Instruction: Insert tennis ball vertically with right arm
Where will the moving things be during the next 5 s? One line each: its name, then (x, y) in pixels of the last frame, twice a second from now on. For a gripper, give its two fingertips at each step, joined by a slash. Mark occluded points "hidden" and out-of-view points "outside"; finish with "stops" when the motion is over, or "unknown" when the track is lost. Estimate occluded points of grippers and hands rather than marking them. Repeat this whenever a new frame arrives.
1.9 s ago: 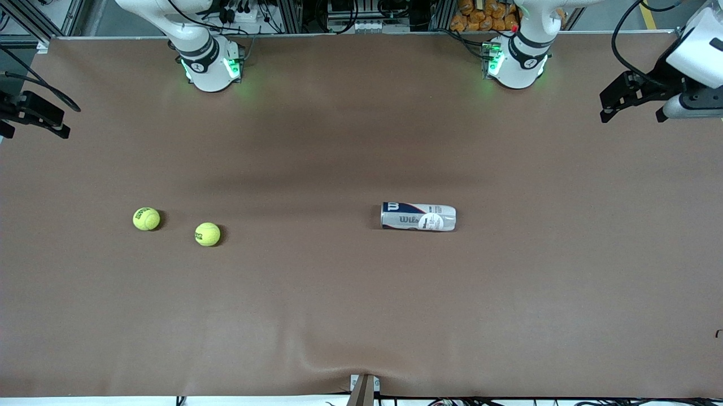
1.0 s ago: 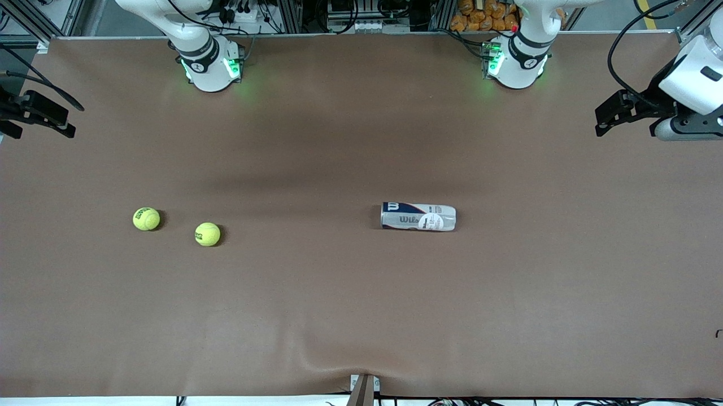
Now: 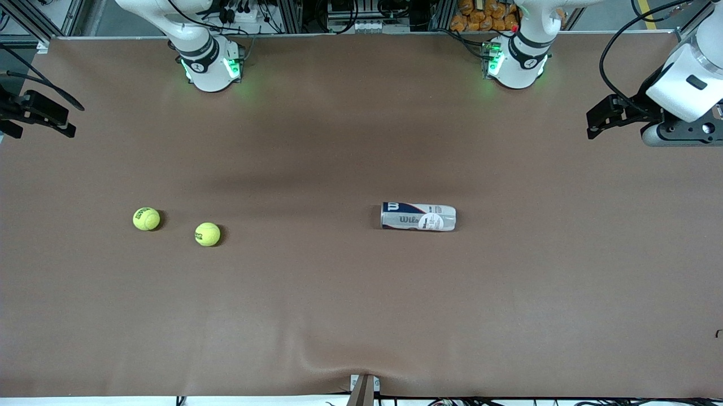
robot's left gripper: (591, 135)/(640, 135) (571, 135)/(620, 137) (505, 139)/(549, 148) (451, 150)/(486, 166) (433, 172)/(452, 197) (426, 186)/(437, 214) (430, 194)/(436, 222) (434, 199)/(437, 228) stops

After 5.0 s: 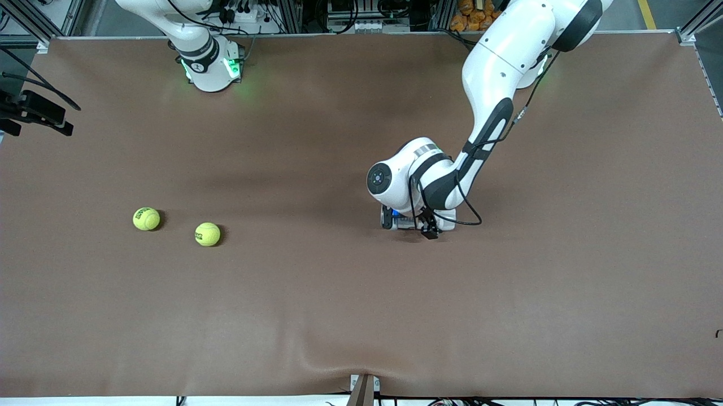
Wilson tennis ball can: (418, 217) (418, 217) (418, 217) (418, 217) (418, 217) (411, 218) (395, 221) (378, 225) (356, 227) (330, 225) (315, 225)
robot's left gripper: (437, 203)/(439, 231) (437, 203)/(438, 231) (438, 203)/(438, 231) (438, 206)/(439, 229) (438, 207)/(439, 229) (431, 207)/(432, 230) (414, 213)/(415, 235) (396, 219)/(398, 241) (374, 223)/(379, 244) (343, 219)/(351, 240) (327, 224)/(338, 244)
robot's right gripper: (21, 131)/(69, 131) (21, 130)/(70, 130) (21, 130)/(70, 130) (21, 130)/(70, 130) (21, 130)/(70, 130) (22, 130)/(70, 130) (28, 131)/(75, 131) (52, 160)/(95, 160) (82, 190)/(121, 191) (111, 212)/(146, 214) (160, 226)/(189, 233)

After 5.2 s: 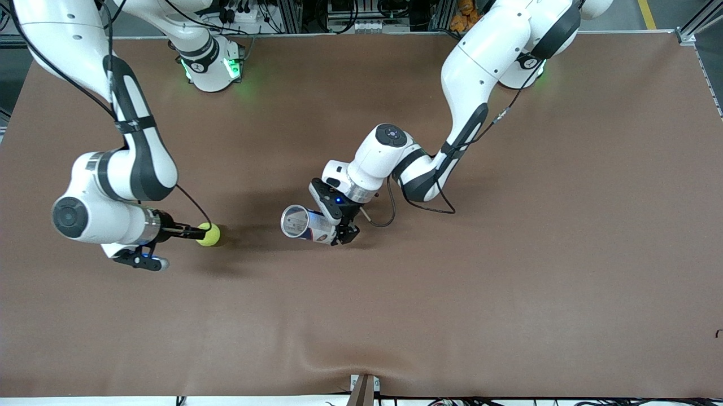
Wilson tennis ball can: (312, 226) (309, 219) (307, 214) (307, 212) stops
yellow tennis ball: (207, 233) (207, 233) (207, 233) (206, 233) (205, 233) (208, 226) (257, 210) (287, 200) (299, 201) (301, 202) (304, 204)
robot's left gripper: (320, 224)/(332, 244) (306, 219)/(319, 239) (305, 216)/(318, 236) (302, 213)/(315, 231) stops
robot's right gripper: (172, 227)/(201, 233) (184, 226)/(212, 232) (188, 229)/(215, 235) (200, 229)/(219, 234) (193, 227)/(212, 233) (194, 218)/(213, 230) (252, 200)/(270, 216) (277, 190)/(294, 206) (288, 191)/(305, 206) (283, 186)/(308, 210) (224, 198)/(251, 221)

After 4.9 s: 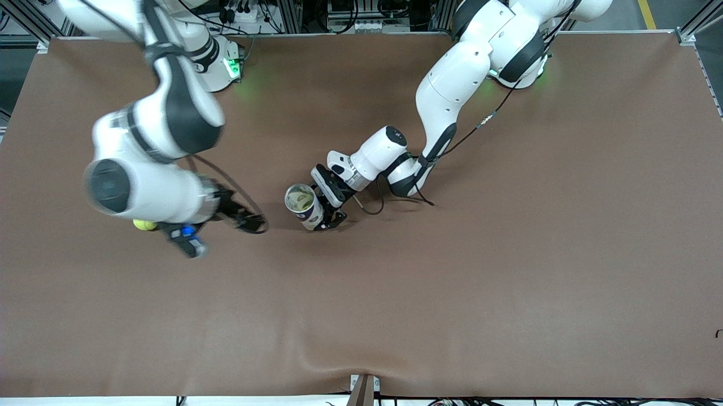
yellow tennis ball: (146, 219) (146, 219) (146, 219) (146, 219) (148, 219) (163, 217) (181, 216) (250, 203) (288, 196) (299, 197) (302, 202)
robot's right gripper: (236, 195)/(263, 218) (145, 215)/(175, 231) (121, 217)/(151, 227) (120, 217)/(150, 227) (132, 214)/(158, 223) (131, 215)/(151, 221) (160, 210)/(179, 221) (242, 197)/(260, 212) (281, 185)/(300, 201) (283, 189)/(304, 207) (278, 188)/(304, 211)

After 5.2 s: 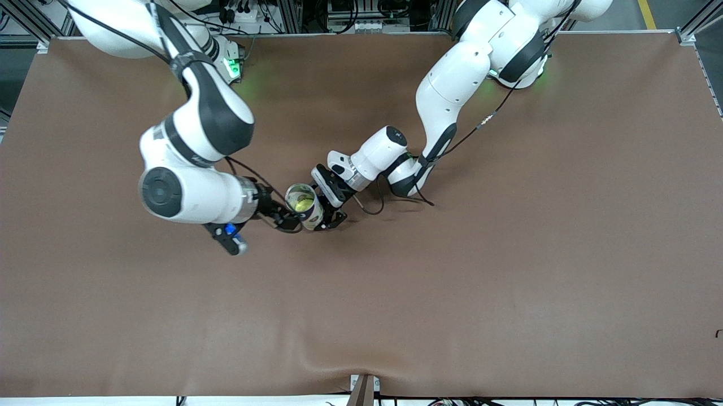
robot's left gripper: (301, 209)/(315, 230) (301, 209)/(315, 230) (301, 209)/(315, 230) (301, 209)/(315, 230) (301, 209)/(315, 230) (301, 209)/(315, 230) (301, 209)/(315, 230) (303, 207)/(318, 231) (312, 206)/(327, 229) (327, 202)/(343, 225) (350, 210)/(369, 232)
robot's right gripper: (271, 193)/(296, 217) (192, 242)/(218, 263) (124, 254)/(161, 264) (60, 191)/(108, 196) (44, 154)/(93, 158) (54, 149)/(101, 150) (48, 141)/(96, 142) (28, 136)/(75, 137) (27, 135)/(75, 136) (29, 135)/(77, 136) (33, 135)/(81, 136)

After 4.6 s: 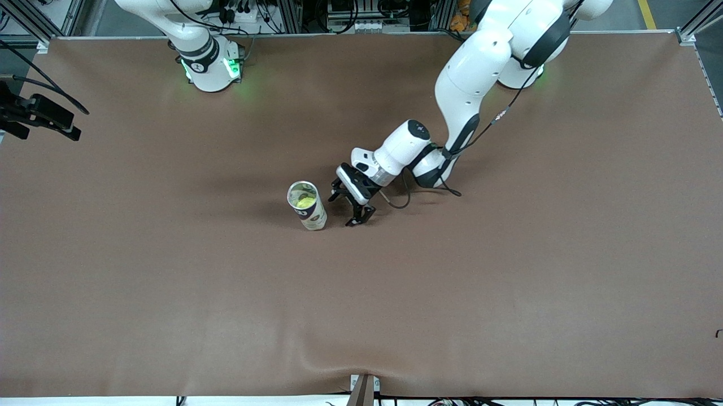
robot's left gripper: (330, 202)/(346, 225) (354, 212)/(374, 234) (376, 220)/(399, 241) (423, 239)/(451, 258) (463, 246)/(496, 262) (493, 248)/(529, 262) (518, 243)/(557, 256) (523, 241)/(564, 253) (534, 237)/(578, 248) (541, 220)/(587, 231) (596, 189)/(647, 194)

